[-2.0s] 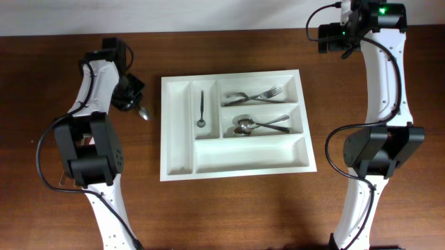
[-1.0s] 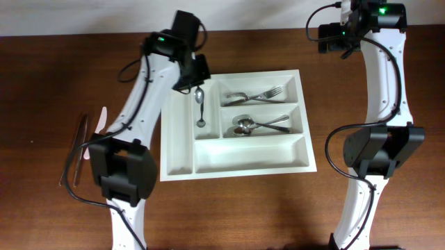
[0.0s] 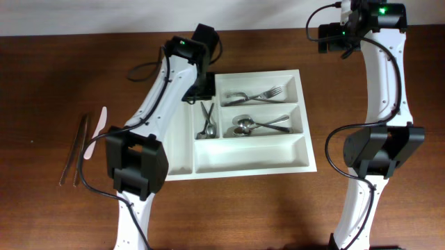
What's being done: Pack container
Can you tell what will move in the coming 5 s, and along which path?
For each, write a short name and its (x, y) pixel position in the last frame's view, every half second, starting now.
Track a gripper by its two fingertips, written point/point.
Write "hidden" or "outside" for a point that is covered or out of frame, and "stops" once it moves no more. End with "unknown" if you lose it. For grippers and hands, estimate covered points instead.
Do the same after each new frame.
long metal tongs: (76, 150) (76, 150) (76, 150) (76, 150) (76, 150) (76, 150) (76, 150) (78, 149) (86, 136) (106, 104) (147, 102)
robot's left gripper: (191, 99)/(203, 99) (123, 95)/(135, 95) (79, 100)/(92, 99) (75, 100)/(85, 100) (81, 105)/(92, 105) (80, 119)/(94, 119) (69, 126)/(89, 124) (81, 134)/(92, 133) (81, 131)/(85, 131) (85, 82)/(90, 82) (197, 71)/(201, 73)

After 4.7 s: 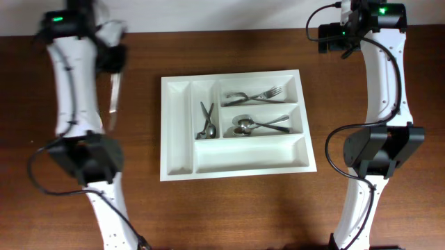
long metal tongs: (114, 92) (169, 108) (224, 125) (235, 142) (241, 161) (243, 165) stops
robot's left gripper: (125, 66)/(130, 67) (230, 84)/(233, 87) (261, 110)/(263, 114) (251, 139)/(253, 142) (252, 135)/(257, 147) (237, 94)/(247, 105) (107, 58)/(126, 56) (75, 88)/(93, 84) (85, 111)/(101, 107) (98, 130)/(112, 127) (99, 134)/(113, 131)

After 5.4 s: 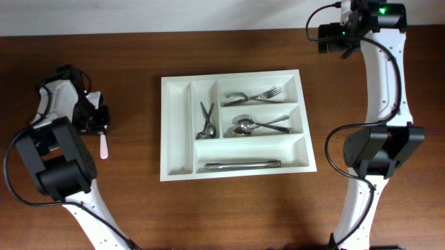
pale pink plastic knife: (102, 133) (119, 118) (147, 92) (177, 100) (179, 117) stops
robot's left gripper: (104, 135)/(105, 135) (105, 128)/(107, 128) (147, 92)/(149, 92) (177, 98)/(180, 98) (171, 104)/(189, 103) (114, 91)/(135, 87) (85, 99)/(119, 88) stops
robot's right gripper: (322, 44)/(356, 41) (322, 44)/(356, 41) (322, 44)/(356, 41) (322, 44)/(356, 41) (322, 44)/(356, 41) (322, 44)/(356, 41) (322, 44)/(356, 41) (322, 44)/(356, 41) (322, 44)/(356, 41) (331, 3)/outside (411, 81)/outside

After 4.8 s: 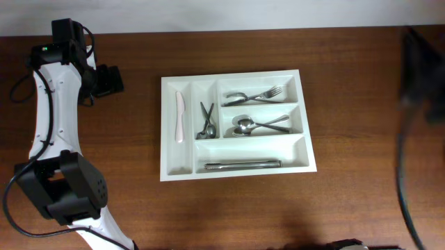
robot's left gripper: (86, 100)/(120, 89) (86, 100)/(120, 89) (86, 100)/(119, 89) (86, 100)/(119, 89) (86, 100)/(119, 89) (86, 100)/(119, 89) (86, 100)/(119, 89) (84, 97)/(119, 86) (67, 87)/(123, 84) (5, 193)/(74, 196) (62, 180)/(113, 174)
robot's right gripper: (401, 27)/outside (411, 134)/outside (344, 146)/(396, 142) (326, 145)/(368, 143) (320, 147)/(357, 148) (318, 148)/(355, 149) (316, 151)/(352, 152) stops

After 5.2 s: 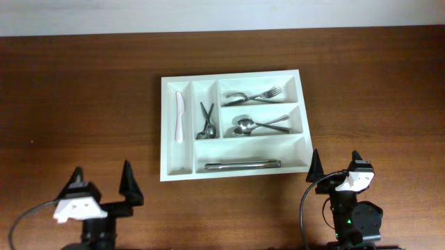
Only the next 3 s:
robot's left gripper: (81, 166)/(126, 159) (104, 158)/(142, 153) (110, 161)/(146, 155) (103, 161)/(141, 157) stops

